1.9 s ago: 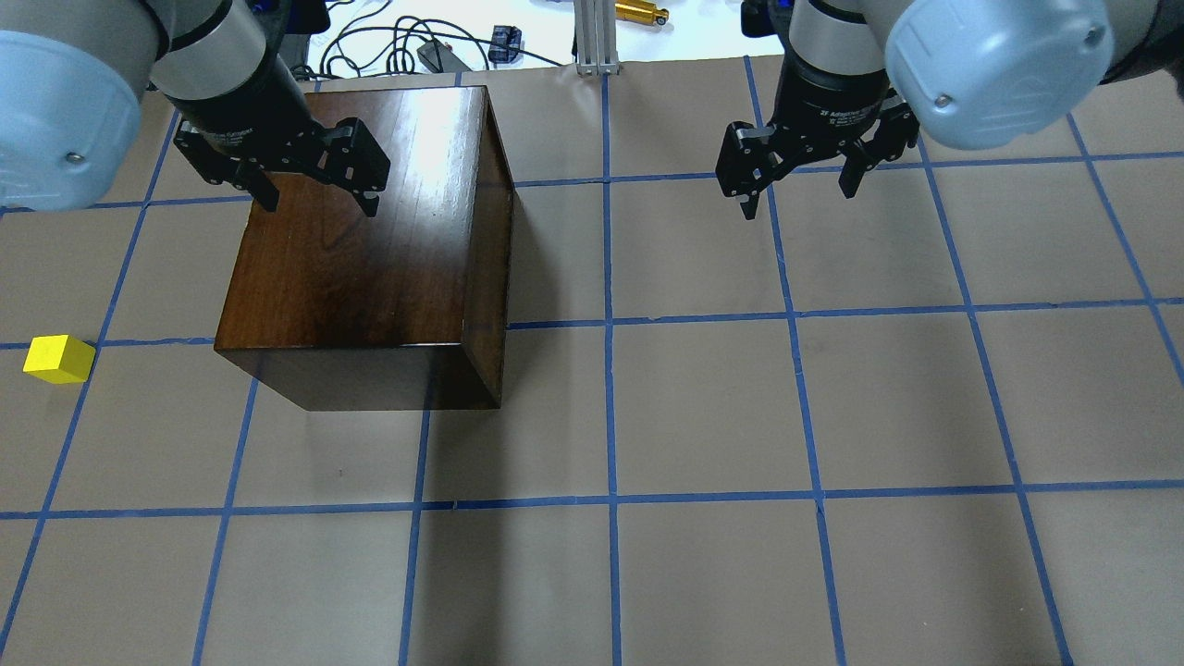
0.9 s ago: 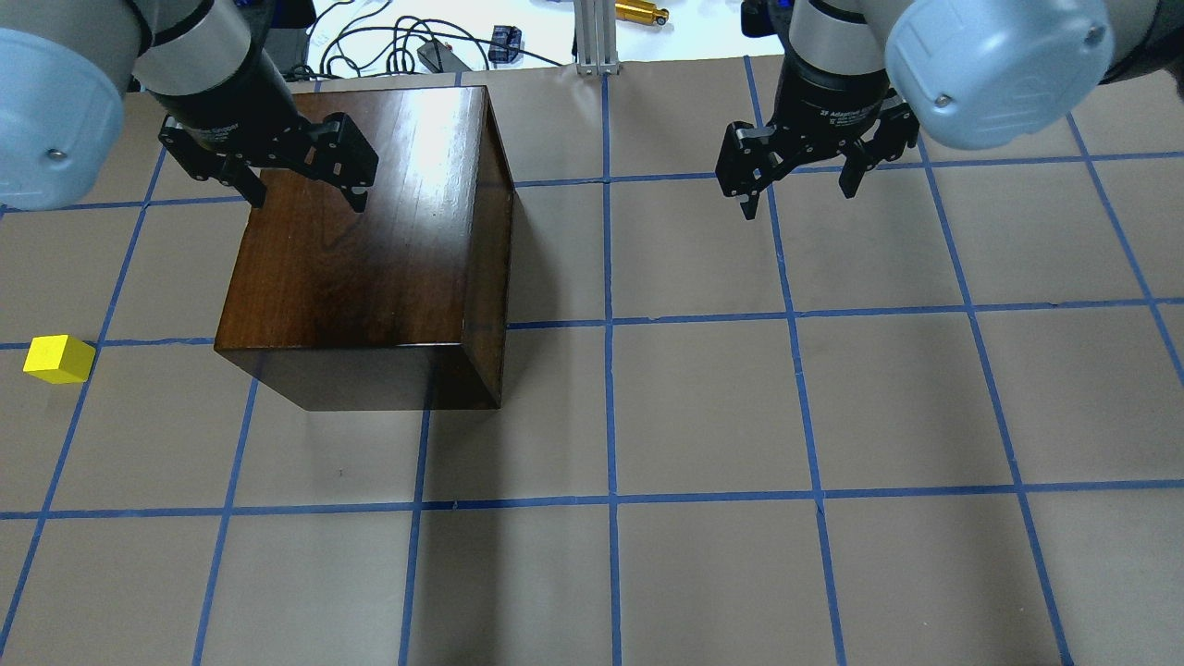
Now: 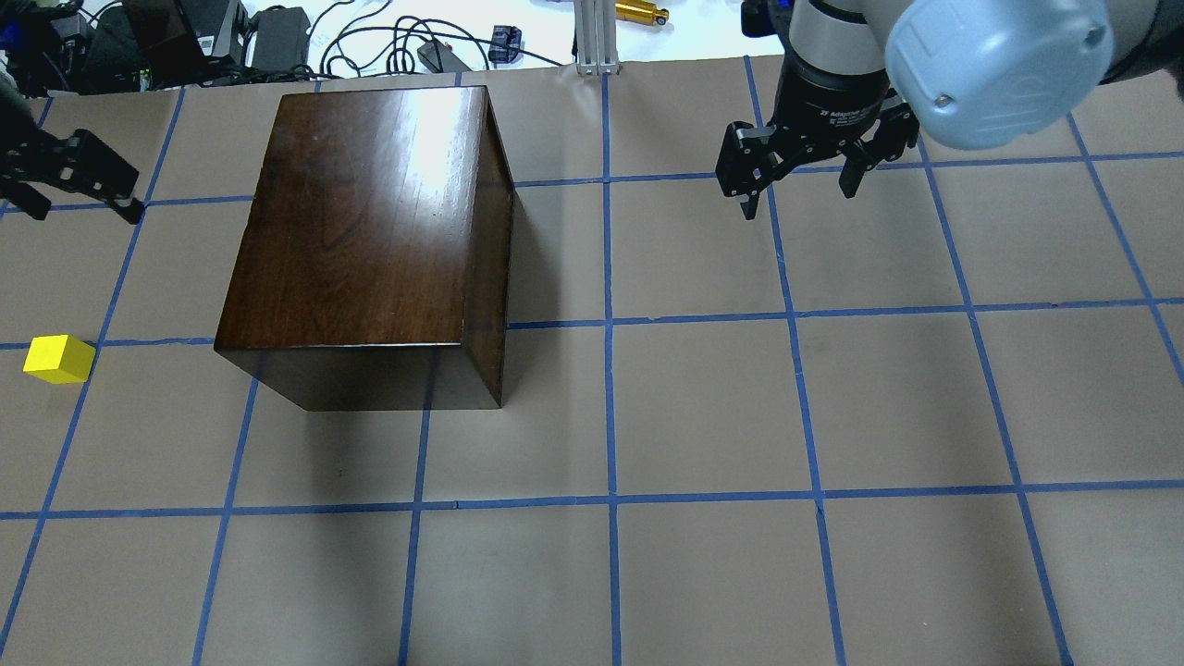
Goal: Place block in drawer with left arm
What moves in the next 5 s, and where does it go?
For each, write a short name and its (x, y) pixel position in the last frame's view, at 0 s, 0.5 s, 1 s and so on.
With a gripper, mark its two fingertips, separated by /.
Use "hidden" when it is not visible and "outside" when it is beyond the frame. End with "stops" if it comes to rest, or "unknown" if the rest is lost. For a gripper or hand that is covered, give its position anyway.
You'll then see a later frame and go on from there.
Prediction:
left gripper: (39, 216)/(137, 220) (5, 241)/(84, 241) (54, 259)/(126, 255) (124, 253)/(183, 242) (184, 247)/(231, 230) (211, 244)/(250, 222) (231, 243)/(258, 216) (229, 248)/(258, 219) (219, 255)/(249, 222) (209, 261)/(241, 224) (188, 269)/(220, 229)

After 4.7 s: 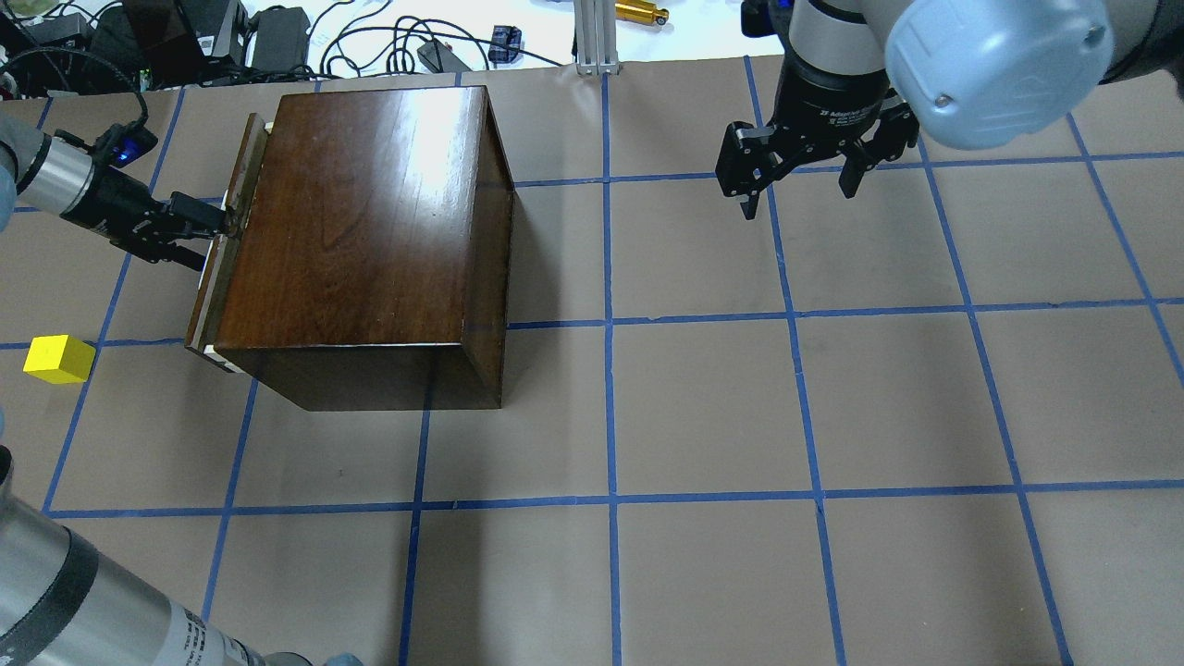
wooden drawer with metal handle: (303, 248) (275, 249) (246, 251) (229, 252) stops
left gripper: (204, 265)/(237, 226) (172, 272)/(204, 233) (141, 280)/(171, 240) (109, 278)/(147, 246) (55, 268)/(112, 247) (6, 268)/(73, 248) (29, 256)/(118, 231) (166, 214)/(264, 192) (241, 197)/(342, 185) stops

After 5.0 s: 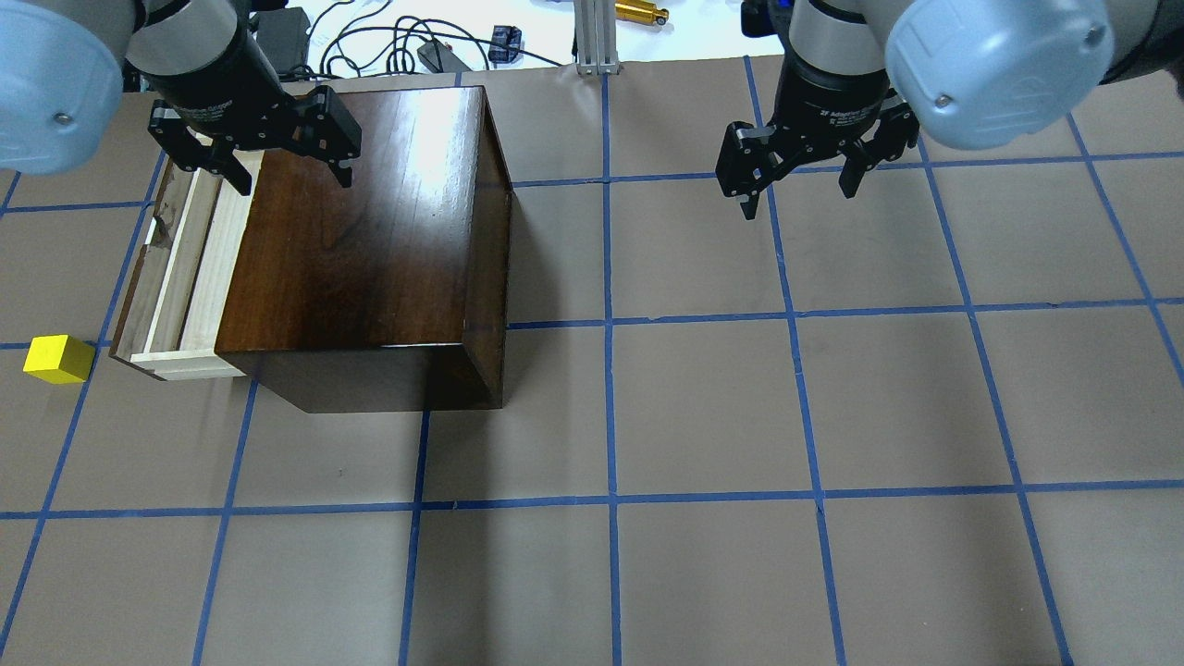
yellow block: (59, 359) (59, 359) (59, 359) (59, 359) (59, 359) (59, 359) (59, 359) (59, 359) (58, 358) (54, 357) (8, 320)
left gripper: (246, 192)/(348, 183) (123, 187)/(220, 188) (11, 207)/(100, 222) outside outside (11, 374)/(26, 307) (28, 382)/(45, 319) (45, 390)/(63, 330) (50, 388)/(64, 334) (52, 381)/(55, 335) (4, 345)/(4, 296)

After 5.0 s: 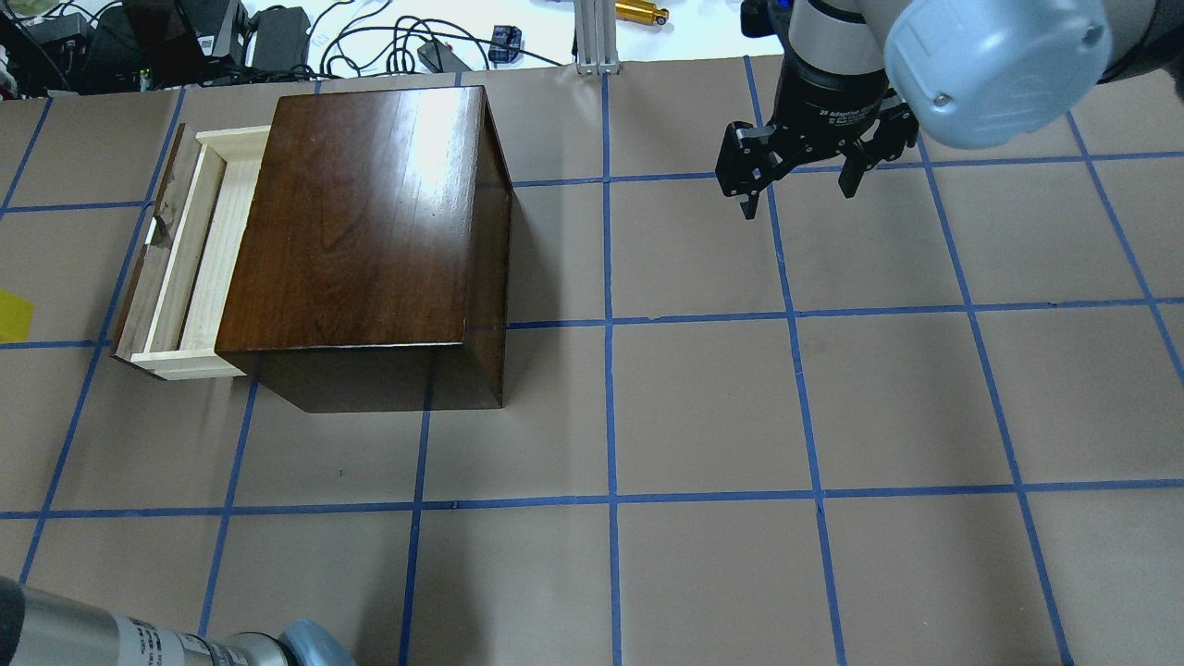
yellow block: (4, 316) (27, 271) (77, 234) (177, 236) (202, 256) (216, 268) stops
left gripper: (0, 342)/(0, 292) (26, 297)/(18, 243) (84, 261)/(71, 206) (182, 261)/(174, 208) (204, 276)/(205, 226) (199, 281)/(207, 223) (176, 264)/(187, 200) (217, 227)/(234, 206) (242, 195)/(285, 209) (248, 199)/(348, 209) (295, 218)/(399, 218)

